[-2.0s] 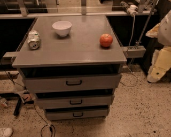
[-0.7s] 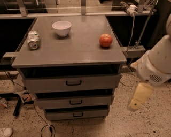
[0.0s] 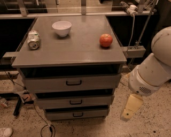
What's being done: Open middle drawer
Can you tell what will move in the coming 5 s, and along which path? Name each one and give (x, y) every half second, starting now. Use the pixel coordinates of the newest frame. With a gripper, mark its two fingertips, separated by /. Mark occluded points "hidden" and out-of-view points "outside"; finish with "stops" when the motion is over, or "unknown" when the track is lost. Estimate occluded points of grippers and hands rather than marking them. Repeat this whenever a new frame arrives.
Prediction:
robot gripper: (124, 119)/(126, 76) (113, 130)/(116, 88) (99, 136)/(105, 99) (90, 136)/(99, 102) (90, 136)/(99, 102) (83, 133)/(94, 103) (77, 127)/(89, 102) (76, 123)/(88, 101) (76, 118)/(88, 99) (77, 116)/(88, 98) (77, 113)/(88, 97)

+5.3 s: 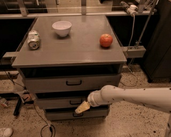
gray drawer with black handle: (75, 100) (75, 100) (75, 100) (75, 100) (75, 101) (75, 103) (75, 105) (75, 107) stops
robot gripper: (77, 112)/(88, 96) (76, 110)/(87, 96) (76, 109)/(87, 96) (75, 113)/(85, 98) (75, 116)/(84, 100) (75, 120)/(84, 103) (77, 125)/(86, 107) (78, 130)/(87, 111) (79, 133)/(89, 112) (79, 136)/(90, 114) (77, 135)/(87, 114)

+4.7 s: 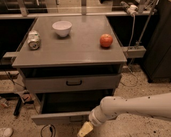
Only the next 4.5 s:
gray drawer with black handle: (75, 108) (75, 108) (75, 107) (75, 107) (75, 108) (75, 109) (75, 110) (75, 111) (76, 114) (76, 116)
robot gripper: (79, 136)/(90, 114) (76, 134)/(86, 113) (72, 132)/(82, 112) (70, 131)/(80, 111) (70, 131)/(80, 112) (71, 133)/(80, 113) (71, 135)/(81, 115) (72, 136)/(82, 117) (75, 136)/(84, 122) (77, 136)/(85, 125)

